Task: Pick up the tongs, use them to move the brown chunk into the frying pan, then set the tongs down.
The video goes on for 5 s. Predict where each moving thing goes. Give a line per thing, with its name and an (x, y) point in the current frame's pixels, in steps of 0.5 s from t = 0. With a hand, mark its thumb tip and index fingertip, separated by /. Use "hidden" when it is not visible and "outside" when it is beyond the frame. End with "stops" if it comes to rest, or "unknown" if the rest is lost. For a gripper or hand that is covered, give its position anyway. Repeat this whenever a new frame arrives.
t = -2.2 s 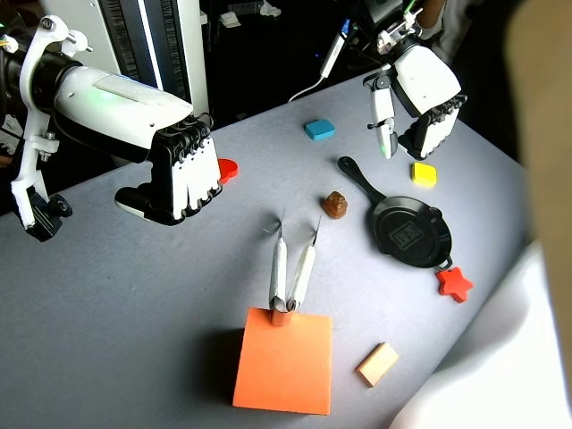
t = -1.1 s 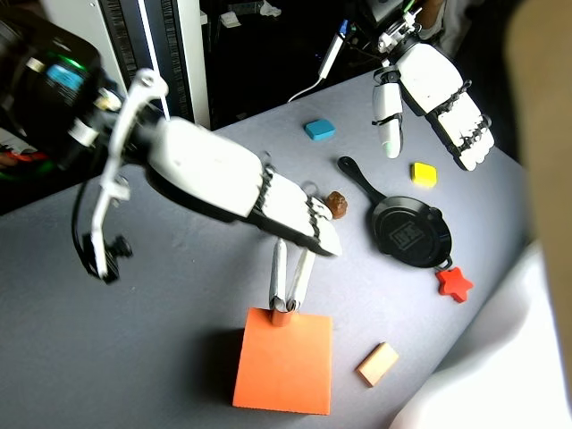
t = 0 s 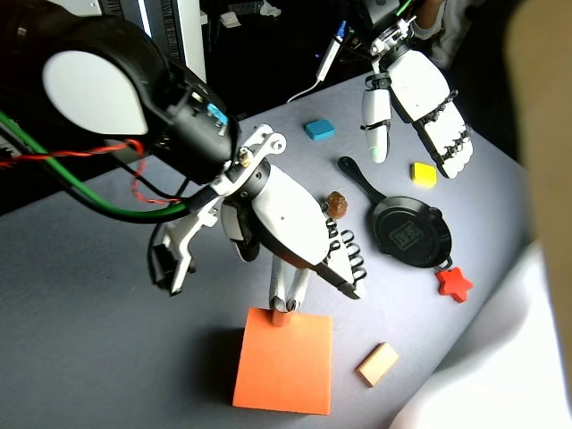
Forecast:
white-handled metal tongs: (291, 266) (292, 266) (292, 264) (292, 264) (285, 264) (303, 243) (313, 213) (310, 190) (312, 192) (311, 200) (308, 203)
large orange cube: (283, 361) (283, 361) (283, 361) (282, 362) (273, 366) (269, 366) stops
left robot hand: (249, 257)/(358, 278) (253, 273)/(354, 290) (265, 279)/(362, 291) (264, 284)/(350, 299) (267, 288)/(313, 302) (278, 265)/(312, 283) (284, 234)/(308, 254) (285, 209)/(305, 229) (287, 208)/(306, 228) (286, 214)/(304, 232) (284, 213)/(296, 231)
right robot hand: (379, 161)/(450, 176) (378, 159)/(447, 171) (381, 158)/(451, 169) (381, 159)/(449, 171) (380, 159)/(449, 171) (380, 158)/(448, 169) (383, 156)/(451, 165) (405, 139)/(469, 133) (413, 129)/(472, 117) (410, 130)/(467, 118) (408, 131)/(466, 119)

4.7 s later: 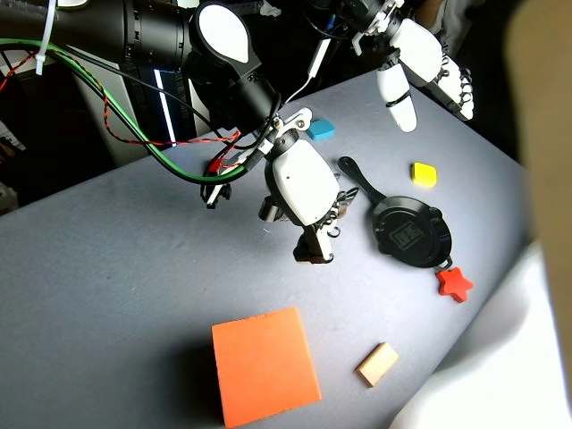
white-handled metal tongs: (309, 203) (307, 202) (305, 202) (303, 201) (324, 193) (364, 212) (376, 228) (377, 236) (374, 232) (352, 228) (318, 228)
brown chunk: (334, 205) (336, 205) (338, 205) (340, 205) (367, 197) (402, 209) hidden hidden hidden hidden hidden
left robot hand: (285, 217)/(302, 234) (284, 211)/(291, 229) (282, 205)/(281, 224) (281, 198)/(270, 219) (300, 192)/(290, 216) (341, 214)/(336, 238) (355, 230)/(353, 256) (354, 240)/(358, 273) (348, 238)/(360, 277) (325, 233)/(340, 275) (292, 229)/(307, 272)
right robot hand: (408, 131)/(467, 119) (407, 131)/(465, 119) (406, 131)/(464, 119) (405, 131)/(463, 120) (403, 131)/(462, 120) (403, 131)/(461, 121) (402, 132)/(461, 122) (402, 132)/(460, 122) (400, 133)/(460, 124) (389, 140)/(451, 139) (370, 152)/(437, 163)

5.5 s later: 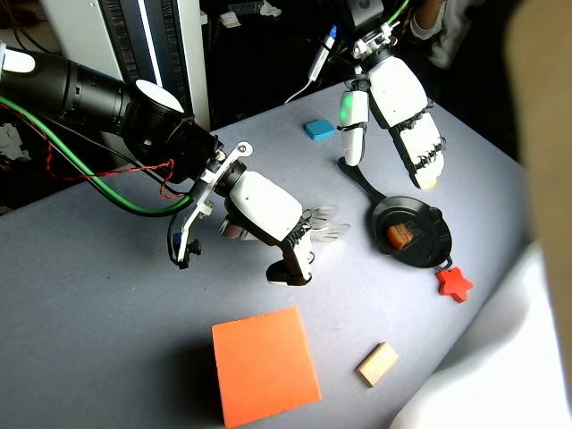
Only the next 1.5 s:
white-handled metal tongs: (285, 227) (281, 230) (282, 235) (293, 243)
left robot hand: (259, 225)/(274, 268) (255, 226)/(275, 268) (252, 223)/(284, 262) (248, 212)/(306, 245)

